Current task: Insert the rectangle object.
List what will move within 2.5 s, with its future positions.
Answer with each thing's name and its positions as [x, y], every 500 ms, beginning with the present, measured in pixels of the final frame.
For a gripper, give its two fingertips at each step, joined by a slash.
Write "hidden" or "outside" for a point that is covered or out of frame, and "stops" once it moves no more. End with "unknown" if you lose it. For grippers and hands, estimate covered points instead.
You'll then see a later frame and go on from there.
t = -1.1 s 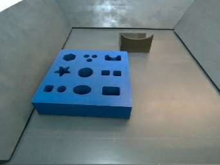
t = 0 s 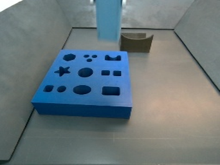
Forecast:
light blue rectangular peg: [109, 13] [107, 40] [111, 65] [112, 72] [113, 80] [113, 89]
robot gripper: [93, 4]/[124, 6] [93, 39]/[121, 42] [100, 64]/[123, 66] [101, 72]/[124, 74] [101, 81]/[124, 83] [102, 90]/[123, 92]

